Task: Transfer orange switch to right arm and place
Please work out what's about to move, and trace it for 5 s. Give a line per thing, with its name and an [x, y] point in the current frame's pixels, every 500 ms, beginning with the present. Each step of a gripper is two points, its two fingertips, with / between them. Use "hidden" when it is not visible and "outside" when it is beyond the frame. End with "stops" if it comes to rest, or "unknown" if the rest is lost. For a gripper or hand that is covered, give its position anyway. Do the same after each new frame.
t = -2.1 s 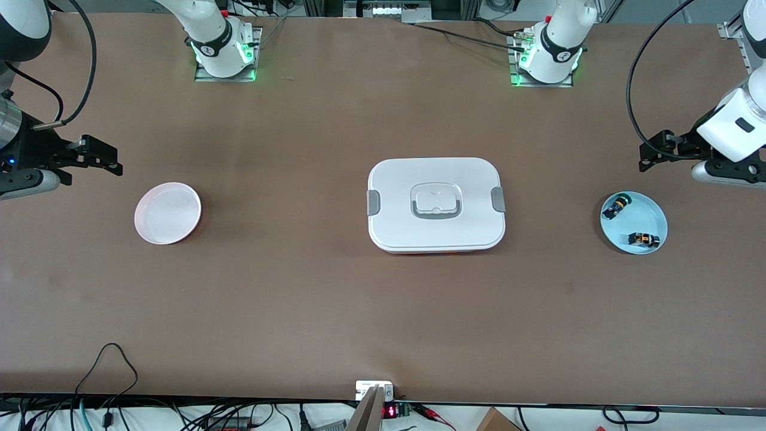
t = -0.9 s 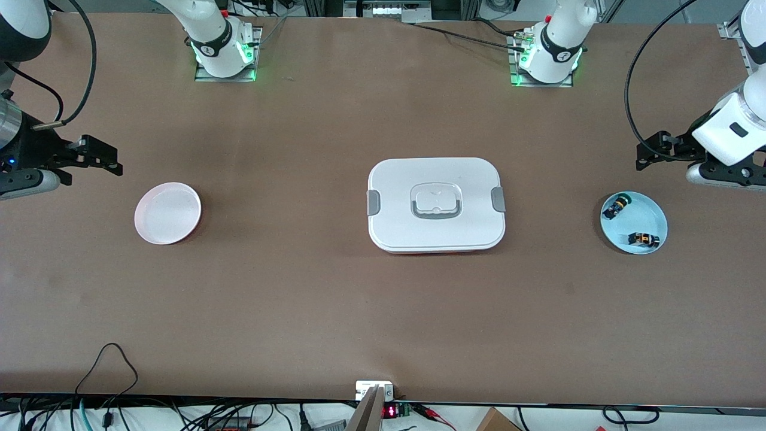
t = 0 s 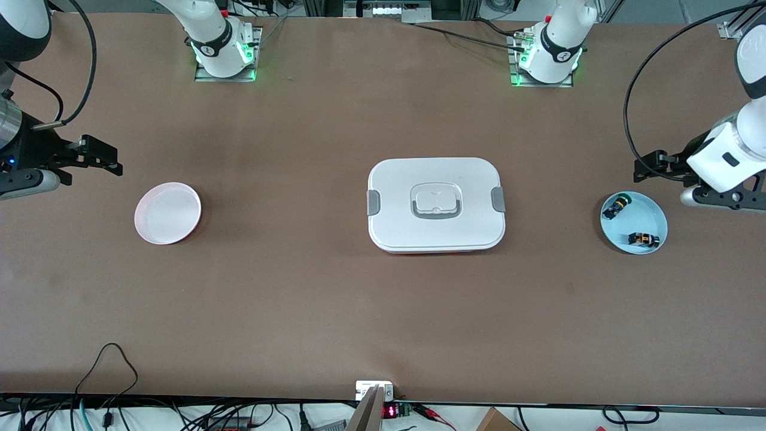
robot's left gripper: [636, 178]/[681, 182] [645, 185]/[688, 187] [663, 215]/[704, 216] [653, 235]/[690, 237] [642, 244]/[678, 247] [627, 241]/[661, 244] [630, 241]/[664, 243] [631, 240]/[664, 242] [631, 240]/[657, 241] [631, 244]/[656, 245] [645, 230]/[672, 233]

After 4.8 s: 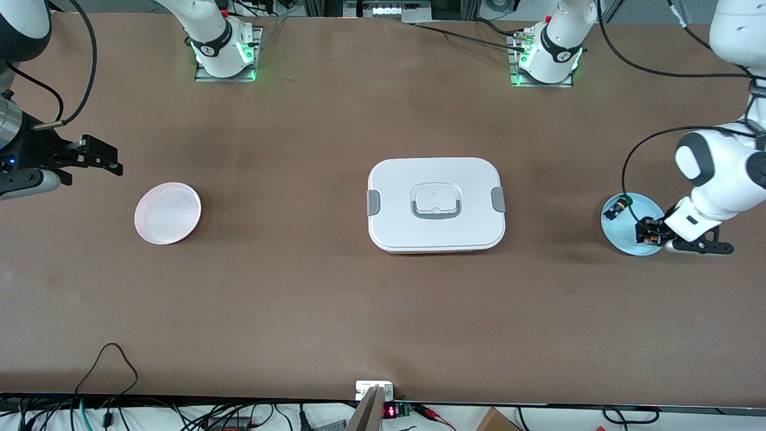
orange switch: [651, 236] [640, 214] [589, 197] [502, 187] [407, 182] [375, 181] stops
robot's left gripper: [639, 238]/[665, 240] [641, 212]/[668, 218] [578, 191]/[595, 203] [508, 174]/[509, 204] [403, 163]/[406, 204] [368, 161]/[375, 200] stops
robot's right gripper: [73, 180]/[119, 171] [73, 180]/[119, 171] [73, 180]/[119, 171] [85, 182]/[129, 172] [139, 184]/[174, 173] [213, 168]/[228, 154] [267, 182]/[262, 178] [334, 193]/[326, 195] [366, 187]/[360, 189] [379, 177]/[376, 178] [384, 175]/[382, 175]

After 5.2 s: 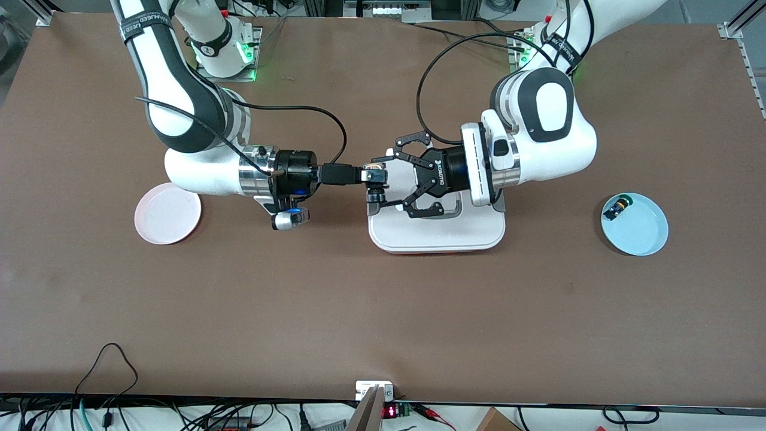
orange switch: [376, 182] [376, 182] [375, 184] [359, 189] [326, 189] [294, 189] [228, 183] [176, 185] [150, 194] [162, 204] [174, 202]
robot's left gripper: [372, 165]/[379, 203] [372, 165]/[379, 203] [374, 156]/[383, 206] [389, 149]/[393, 200] [477, 138]/[474, 187] [510, 138]/[522, 176] [532, 147]/[563, 174] [592, 159]/[635, 179] [612, 169]/[661, 182] [623, 165]/[672, 171] [618, 150]/[667, 152]
robot's right gripper: [385, 175]/[384, 175] [386, 175]/[385, 175] [385, 176]/[384, 176] [374, 181]/[372, 181] [334, 182]/[332, 181] [307, 181]/[308, 178] [232, 178]/[235, 173] [169, 174]/[176, 168] [139, 193]/[153, 186] [156, 207]/[169, 203] [166, 201]/[178, 198]

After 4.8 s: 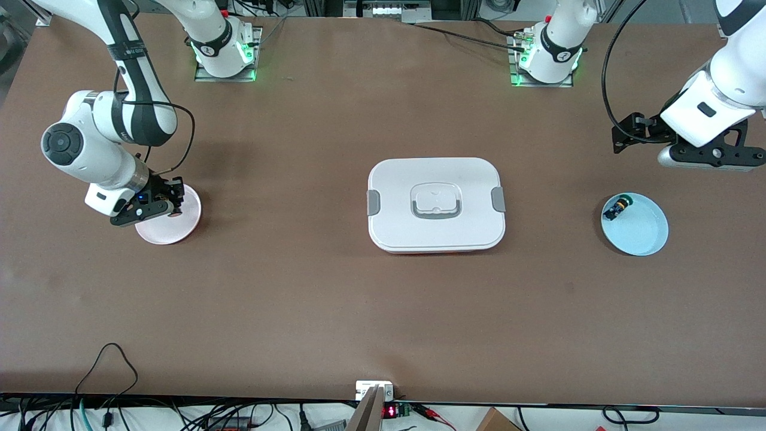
robot's right gripper: [167, 202]/[179, 199] [164, 204]/[176, 201] [169, 207]/[180, 205] [169, 207]/[180, 205] [154, 208]/[185, 202] [134, 205]/[169, 196] [110, 192]/[150, 182] [95, 164]/[138, 156] [82, 154]/[128, 148] stops

